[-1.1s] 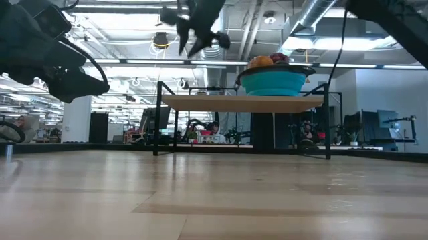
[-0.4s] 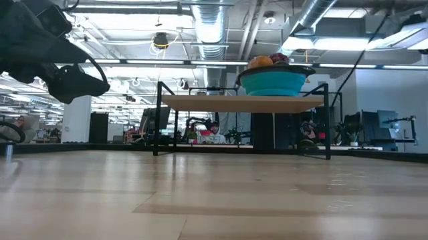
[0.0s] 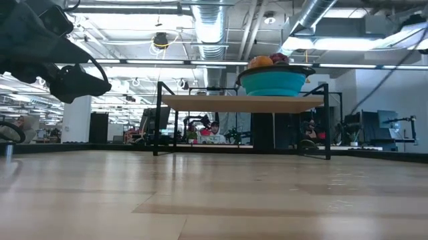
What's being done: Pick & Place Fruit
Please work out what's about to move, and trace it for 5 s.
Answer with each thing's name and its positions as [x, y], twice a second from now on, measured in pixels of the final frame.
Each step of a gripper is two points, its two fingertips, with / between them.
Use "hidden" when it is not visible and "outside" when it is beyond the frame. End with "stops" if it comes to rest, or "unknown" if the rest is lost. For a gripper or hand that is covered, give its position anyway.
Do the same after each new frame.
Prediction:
robot's left gripper: [111, 87]/[90, 60] [113, 86]/[94, 59] [119, 79]/[103, 49] [127, 61]/[116, 33] [128, 52]/[115, 27] [123, 53]/[113, 35] [121, 57]/[106, 41] [120, 69]/[104, 55] [119, 69]/[104, 56] [117, 63]/[102, 50] [118, 57]/[102, 43]
robot's right gripper: outside [328, 27]/[327, 31] [366, 4]/[360, 8] [371, 29]/[365, 32] [371, 32]/[365, 35] stops

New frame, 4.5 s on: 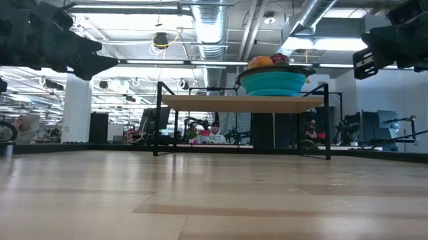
robot's left gripper: [117, 63]/[102, 50] [118, 57]/[102, 43] [118, 57]/[102, 42] [118, 57]/[102, 42] [118, 56]/[102, 41] [118, 55]/[102, 40] stops
robot's right gripper: [371, 34]/[365, 38] [371, 34]/[365, 38] [371, 34]/[365, 38] [366, 38]/[361, 40] [347, 55]/[343, 57] stops

